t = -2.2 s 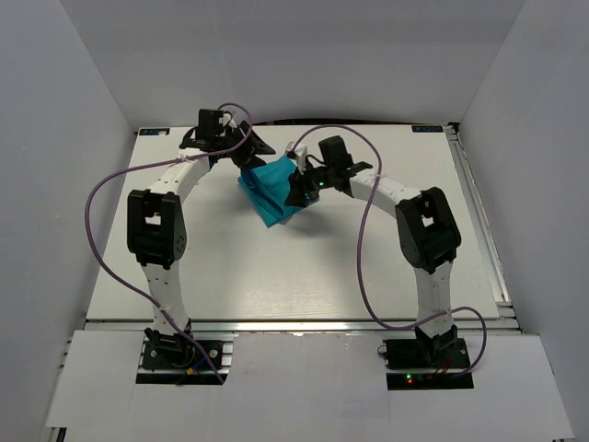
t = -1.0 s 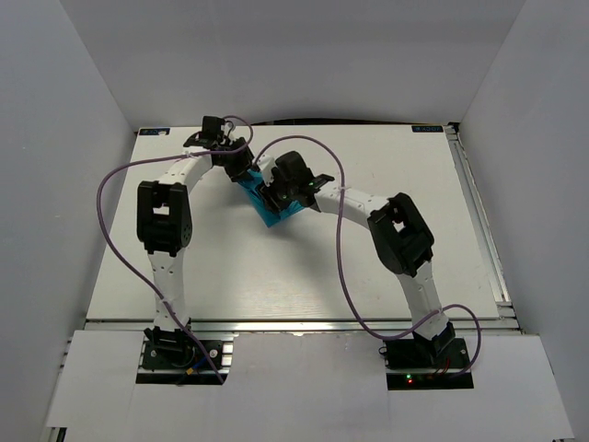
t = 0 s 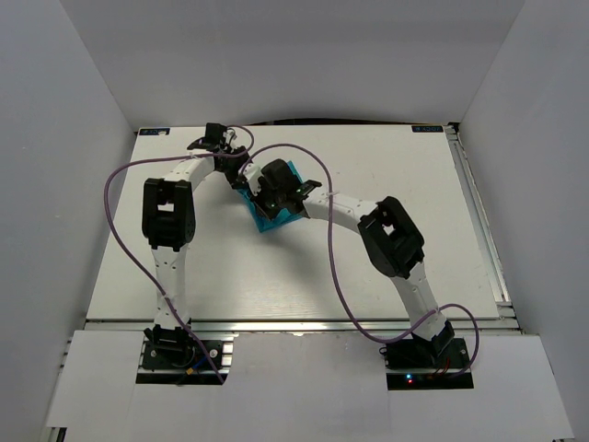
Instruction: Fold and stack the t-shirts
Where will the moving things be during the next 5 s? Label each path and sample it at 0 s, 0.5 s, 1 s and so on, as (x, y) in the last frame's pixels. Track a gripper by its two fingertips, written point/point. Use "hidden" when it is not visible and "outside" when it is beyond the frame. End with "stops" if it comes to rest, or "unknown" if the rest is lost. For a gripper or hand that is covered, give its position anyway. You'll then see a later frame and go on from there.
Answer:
teal folded t-shirt: (273, 196) (272, 204) (272, 208) stops
robot's left gripper: (253, 186)/(264, 178) (253, 187)/(264, 179) (247, 163)/(261, 151) (234, 168)/(247, 156) (244, 235)/(255, 222) (250, 247)/(262, 237) (246, 238)/(258, 230) (247, 236)/(258, 229) (255, 232)/(255, 232) (251, 226)/(251, 226) (243, 224)/(243, 224)
robot's right gripper: (257, 213)/(257, 213) (250, 219)/(250, 218) (252, 221)/(258, 207) (295, 178)/(303, 163) (296, 187)/(308, 179) (294, 192)/(304, 186) (291, 191)/(300, 188) (292, 193)/(295, 192) stops

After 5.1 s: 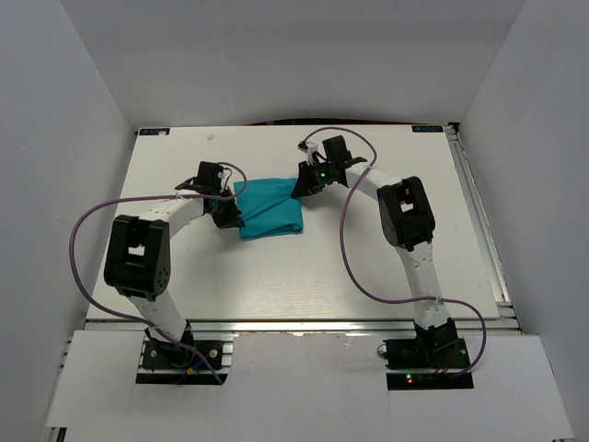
robot's left gripper: (242, 224)/(242, 224) (230, 218)/(247, 208) (236, 211)/(245, 205) (240, 211)/(248, 205) (244, 203)/(252, 197) (245, 204)/(253, 198) (244, 204)/(252, 198) (244, 203)/(252, 197) (252, 185)/(259, 179) (255, 196)/(262, 190) (251, 182)/(263, 172)
robot's right gripper: (293, 195)/(293, 194) (289, 193)/(297, 189) (301, 183)/(302, 181) (290, 212)/(290, 212) (292, 227)/(292, 227) (290, 217)/(290, 217) (291, 227)/(291, 227) (293, 235)/(293, 235) (292, 236)/(292, 236) (293, 201)/(293, 201) (320, 180)/(320, 180)

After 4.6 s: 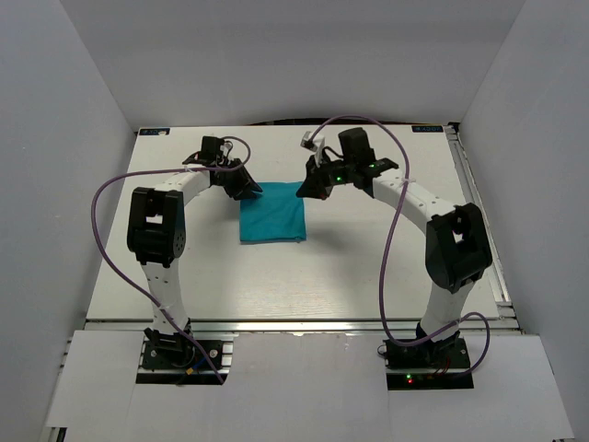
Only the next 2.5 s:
robot's left gripper: (255, 196)/(261, 190) (249, 174)/(263, 162) (227, 174)/(248, 165) (218, 180)/(240, 175) stops
robot's right gripper: (297, 194)/(297, 194) (323, 176)/(323, 175) (332, 181)/(346, 162) (341, 177)/(358, 160) (349, 174)/(369, 158) (349, 174)/(371, 160)

